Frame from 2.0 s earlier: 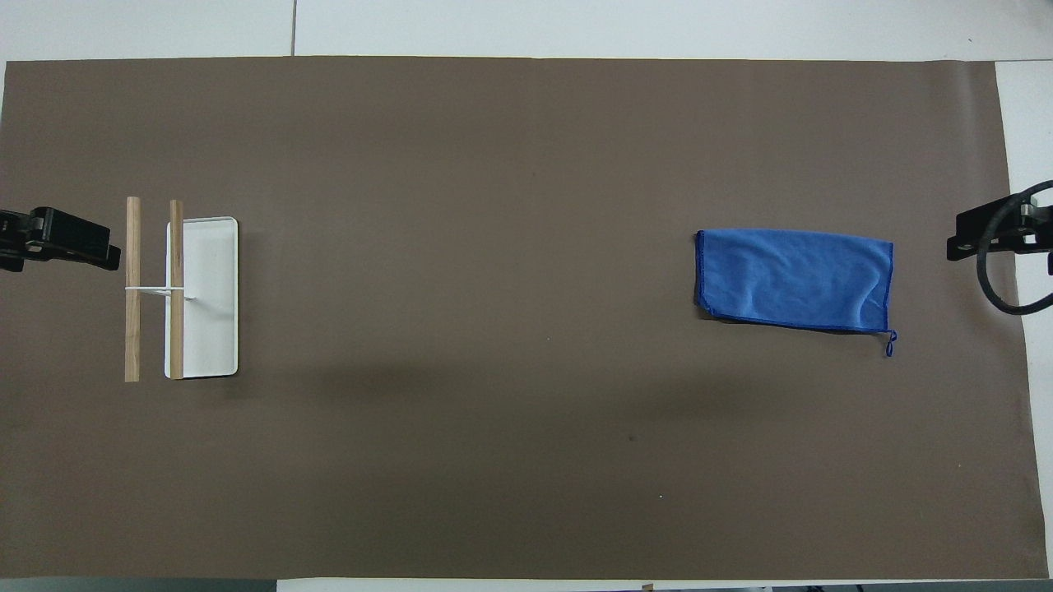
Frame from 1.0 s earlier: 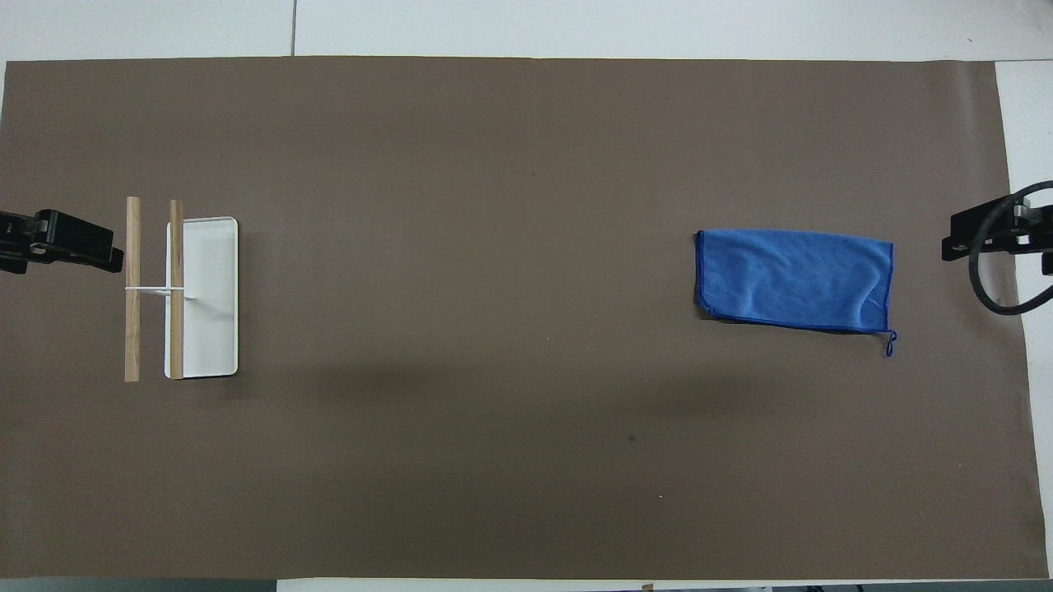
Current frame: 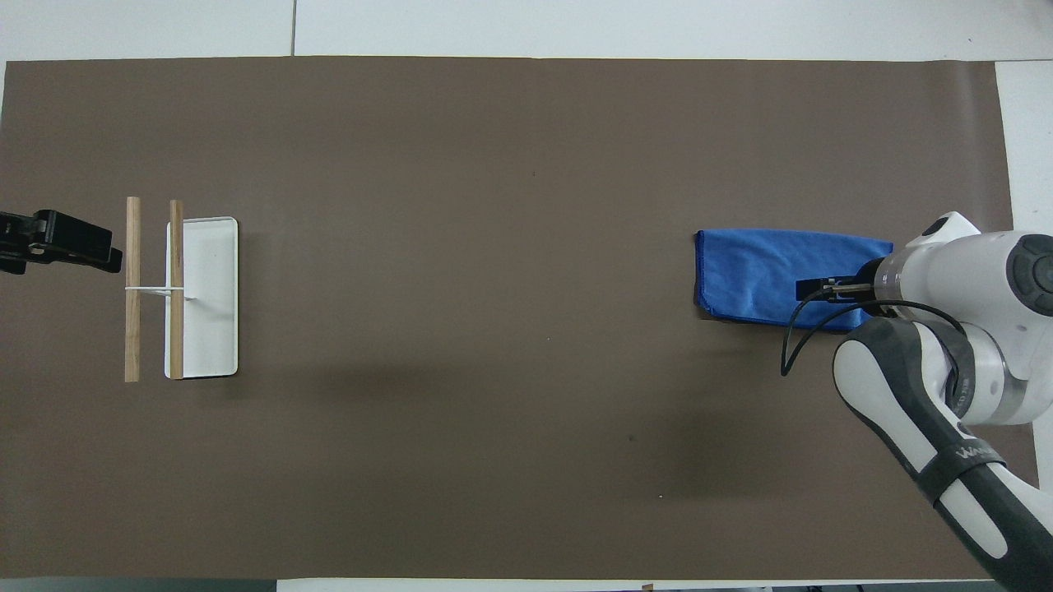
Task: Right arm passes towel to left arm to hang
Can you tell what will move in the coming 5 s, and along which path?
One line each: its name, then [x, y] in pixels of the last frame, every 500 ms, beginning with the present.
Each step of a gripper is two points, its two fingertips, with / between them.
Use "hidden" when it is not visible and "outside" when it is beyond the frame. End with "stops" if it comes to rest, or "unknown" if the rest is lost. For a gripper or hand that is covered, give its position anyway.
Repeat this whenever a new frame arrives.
blue towel: [795, 280] [795, 280] [796, 280] [788, 268] [784, 241] [675, 220] [554, 202] [474, 186] [452, 190] [442, 196] [438, 196]
robot's left gripper: [113, 261]/[23, 264] [108, 262]/[18, 265] [110, 262]/[20, 265] [112, 264]/[22, 267] [109, 270]/[18, 273] [118, 271]/[28, 275] [204, 265]/[125, 298] [326, 236]/[283, 308] [360, 183]/[362, 269] [392, 173]/[402, 253] [401, 186]/[406, 217]
robot's right gripper: [862, 292]/[801, 292] [851, 300]/[793, 300] [831, 299]/[807, 299] [835, 284]/[824, 283] [813, 263]/[802, 261] [699, 233]/[691, 224] [559, 208]/[555, 194] [484, 186]/[485, 170] [462, 191]/[463, 175] [450, 198]/[451, 182] [443, 201]/[444, 185]

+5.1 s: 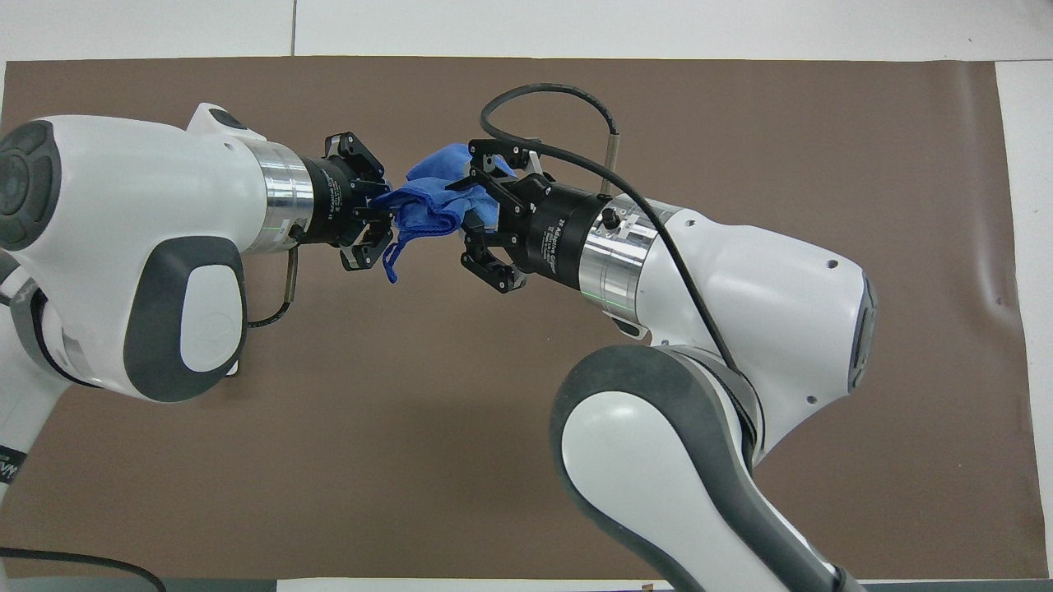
blue towel: [438, 196] [438, 197] [400, 204] [347, 207] [256, 208] [175, 213] [143, 222] [147, 236] [150, 242] [160, 248] [193, 297]
robot's left gripper: [401, 190]/[405, 213] [396, 195]/[397, 198] [375, 192]/[375, 195] [309, 178]/[309, 181] [207, 188]/[207, 191] [86, 191]/[86, 194] [36, 226]/[37, 228] [57, 269]/[57, 271] [85, 271]/[85, 273] [106, 266]/[105, 268] [117, 260]/[116, 262]
robot's right gripper: [443, 201]/[444, 185] [444, 201]/[444, 185] [486, 212]/[484, 152] [683, 208]/[637, 160] [835, 227]/[765, 216] [944, 239]/[857, 230] [1020, 255]/[923, 247] [1017, 255]/[920, 247] [1025, 264]/[927, 255] stops

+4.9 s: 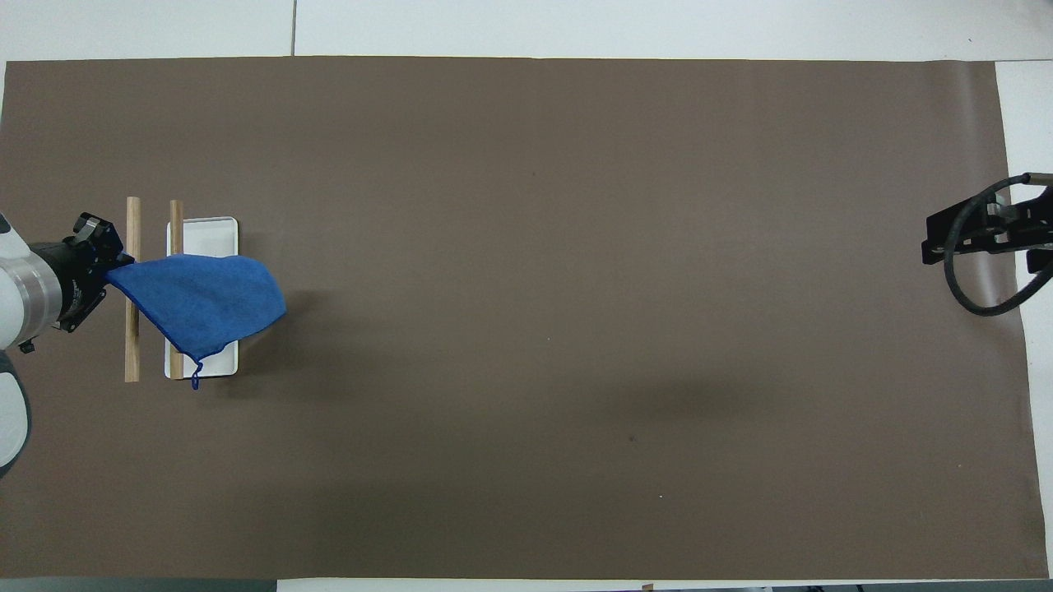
blue towel: [201, 299] [154, 285] [146, 287] [173, 291] stops
robot's left gripper: [123, 259]/[122, 261] [48, 266]/[48, 269] [38, 271]/[37, 280] [12, 243]/[3, 312] [41, 223]/outside [155, 235]/[78, 256] [142, 225]/[54, 238] [140, 271]/[51, 279] stops

